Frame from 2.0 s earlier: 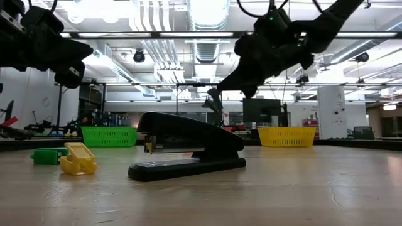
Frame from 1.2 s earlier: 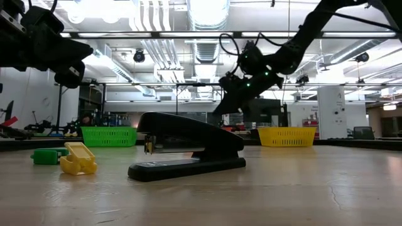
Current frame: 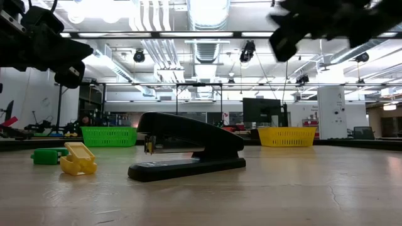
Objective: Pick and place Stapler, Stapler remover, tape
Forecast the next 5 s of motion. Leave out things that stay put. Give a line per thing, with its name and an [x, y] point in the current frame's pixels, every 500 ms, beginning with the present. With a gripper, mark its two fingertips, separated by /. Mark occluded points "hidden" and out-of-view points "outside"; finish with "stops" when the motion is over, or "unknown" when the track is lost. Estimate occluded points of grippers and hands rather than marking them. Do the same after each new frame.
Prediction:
robot's left gripper: [90, 63]/[88, 61] [91, 62]/[89, 60] [102, 26]/[101, 24] [105, 37]/[105, 34] [122, 68]/[123, 61] [95, 73]/[91, 54] [46, 88]/[6, 63] outside outside outside [186, 32]/[187, 31]
robot's right gripper: [274, 10]/[267, 18] outside outside outside outside outside outside outside outside outside outside

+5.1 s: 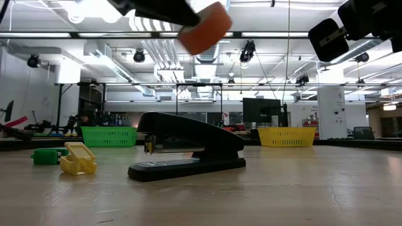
orange tape roll: [205, 28] [249, 11] [258, 8] [266, 5] [266, 7] [267, 24] [270, 59] [272, 89] [273, 116] [275, 131] hidden
robot's left gripper: [198, 24]/[200, 23] [236, 9]/[239, 7] outside [252, 5]/[256, 3] [252, 3]/[256, 1] outside outside [234, 4]/outside [234, 4]/outside [234, 7]/outside [234, 7]/outside
robot's right gripper: outside [331, 4]/[308, 23] outside/[280, 13] outside/[259, 6] outside/[264, 2] outside/[267, 0] [264, 55]/[263, 58] [271, 92]/[273, 92] [268, 119]/[270, 120] [272, 131]/[274, 131] [269, 122]/[275, 122]

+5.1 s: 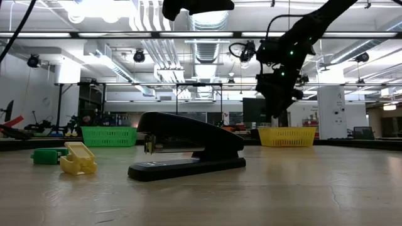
red tape roll: hidden hidden hidden hidden hidden hidden hidden hidden [90, 112] [149, 74] [230, 24]
robot's left gripper: [234, 7]/outside [233, 13]/[248, 3] [200, 50]/[205, 35] [112, 89]/[93, 71] [25, 93]/outside outside outside outside [36, 151]/[19, 152] [183, 59]/[184, 61] [225, 29]/[229, 28]
robot's right gripper: [268, 119]/[275, 118] [265, 96]/[271, 98] [280, 86]/[280, 93] [301, 62]/[291, 77] [305, 61]/[294, 77] [302, 61]/[292, 76] [302, 62]/[292, 77] [303, 63]/[292, 77] [303, 63]/[292, 77] [351, 25]/[321, 47] outside

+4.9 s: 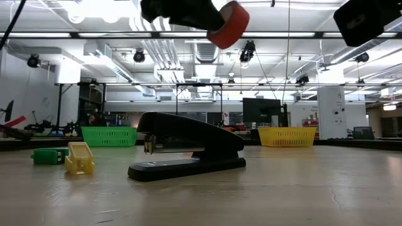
red tape roll: [228, 24] [237, 20] [239, 17] [240, 16] [241, 15] [243, 12] [259, 5] [276, 2] [291, 4] [301, 6] [302, 8]
robot's left gripper: [221, 29]/[225, 29] [230, 26]/[234, 24] [232, 24]/[236, 23] [232, 22]/[236, 21] [233, 22]/[237, 20] [233, 21]/[237, 20] [251, 8]/[255, 5] [274, 0]/outside [282, 10]/[286, 6] [290, 16]/[295, 11] [291, 15]/[298, 9]
robot's right gripper: outside outside outside outside outside outside outside outside/[310, 2] outside/[302, 1] outside/[302, 1] outside

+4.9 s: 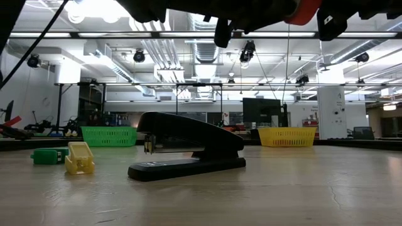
red tape roll: [302, 6] [303, 16] [302, 31] [302, 49] [300, 63] [295, 76] [289, 88] [284, 99] [280, 110] [278, 119] [280, 124]
robot's left gripper: [290, 16]/[296, 11] [272, 24]/[288, 12] [265, 32]/[281, 19] [264, 36]/[280, 23] [260, 46]/[276, 34] [261, 48]/[276, 37] [267, 49]/[280, 37] [255, 50]/[265, 36] [231, 45]/[238, 31] stops
robot's right gripper: outside [306, 5]/[304, 8] [301, 29]/[300, 32] [301, 44]/[300, 46] [296, 60]/[296, 62] [290, 75]/[290, 75] [284, 87]/[285, 87] [282, 87]/[283, 87] [276, 102]/[277, 103] [274, 128]/[276, 127] [277, 128]/[279, 128]

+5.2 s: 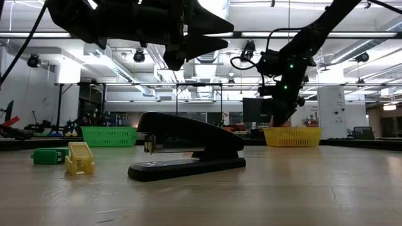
red tape roll: [280, 126] [281, 127] [282, 127] [283, 134] hidden hidden hidden hidden hidden hidden hidden
robot's left gripper: [229, 45]/[235, 31] [229, 46]/[236, 31] [229, 46]/[235, 32] [229, 47]/[235, 33] [228, 51]/[235, 37] [230, 58]/[233, 40] [231, 56]/[232, 34] [216, 77]/[215, 51] [195, 95]/[205, 69] [117, 102]/[118, 90] [14, 107]/[12, 95]
robot's right gripper: [276, 130]/[278, 129] [277, 130]/[279, 130] [279, 130]/[280, 129] [280, 132]/[282, 130] [278, 121]/[284, 118] [274, 95]/[278, 97] [278, 75]/[276, 82] [283, 83]/[279, 90] [284, 86]/[280, 92] [288, 94]/[284, 99] [288, 94]/[284, 99]

